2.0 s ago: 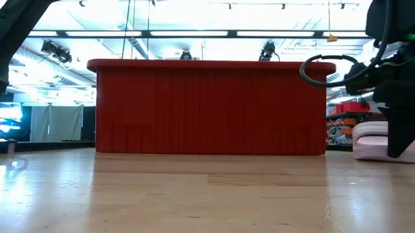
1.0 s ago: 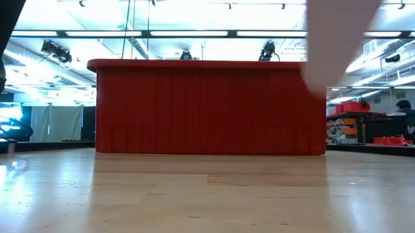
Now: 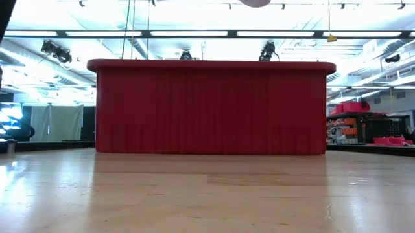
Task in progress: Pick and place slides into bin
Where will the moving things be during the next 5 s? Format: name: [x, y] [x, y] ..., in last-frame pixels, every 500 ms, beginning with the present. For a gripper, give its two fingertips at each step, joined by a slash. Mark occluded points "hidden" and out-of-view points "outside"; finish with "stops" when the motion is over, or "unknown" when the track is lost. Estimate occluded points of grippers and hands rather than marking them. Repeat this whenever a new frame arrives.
robot's left gripper: outside outside outside outside [199, 37]/[204, 36] [208, 103]/[213, 103] [208, 121]/[215, 120] [214, 121]/[224, 120] [235, 112]/[244, 109] [236, 111]/[242, 108] [227, 98]/[229, 101]

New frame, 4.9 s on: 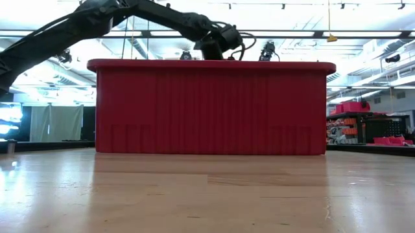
robot's left gripper: [229, 100]/[232, 102] [229, 105]/[229, 110] [229, 110]/[231, 115] [226, 121]/[226, 121] [221, 117]/[221, 117] [214, 119]/[214, 119] [216, 120]/[217, 123] [221, 115]/[225, 121] [225, 47]/[233, 51] [216, 3]/[225, 2] [217, 1]/[226, 0]

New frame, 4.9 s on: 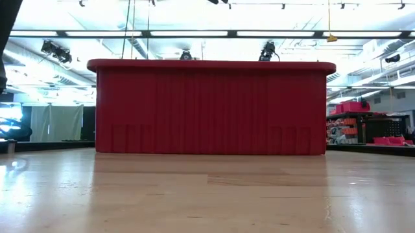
black slide sandal: hidden [403, 148] [392, 145] hidden hidden [262, 13] [265, 43] [257, 52] [248, 61] hidden hidden
robot's left gripper: [217, 1]/[226, 0] [215, 4]/[224, 3] [215, 5]/[223, 4] outside outside outside outside outside outside outside outside
robot's right gripper: outside outside outside/[414, 114] [414, 44]/[413, 44] outside [257, 1]/[257, 1] [247, 77]/[247, 77] [254, 103]/[253, 103] [242, 95]/[241, 94] [255, 99]/[246, 97] [254, 58]/[250, 52]

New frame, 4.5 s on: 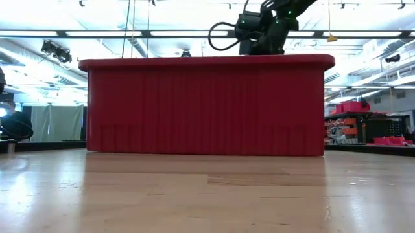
black slide sandal: hidden hidden hidden hidden hidden hidden [3, 148] hidden hidden hidden [194, 49]
robot's left gripper: outside outside outside outside outside outside outside outside outside outside [194, 42]/[194, 42]
robot's right gripper: [255, 99]/[246, 97] [254, 58]/[250, 52] outside outside outside outside outside outside outside outside outside/[306, 4]

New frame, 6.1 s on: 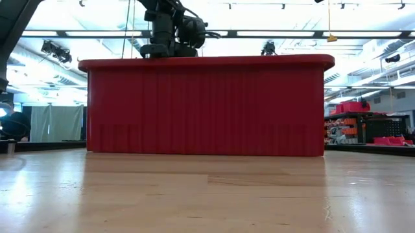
robot's left gripper: [166, 100]/[163, 98] [195, 26]/[196, 20] outside outside [112, 13]/outside [106, 17]/[98, 2] [107, 19]/[98, 3] [108, 25]/[100, 11] [108, 24]/[101, 12] [108, 21]/[100, 9] [110, 32]/[103, 28]
robot's right gripper: outside/[315, 3] outside/[315, 3] outside/[331, 1] outside/[328, 5] [337, 7]/[334, 17] [333, 29]/[330, 40] [336, 28]/[330, 40] [337, 43]/[331, 52] [336, 50]/[331, 58] stops

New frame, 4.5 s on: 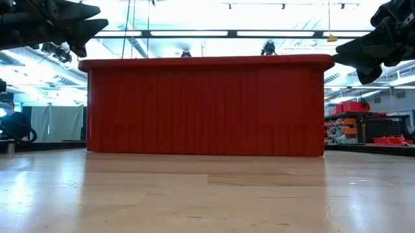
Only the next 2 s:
robot's left gripper: [108, 21]/[100, 9] [110, 32]/[103, 28] [109, 30]/[103, 28] stops

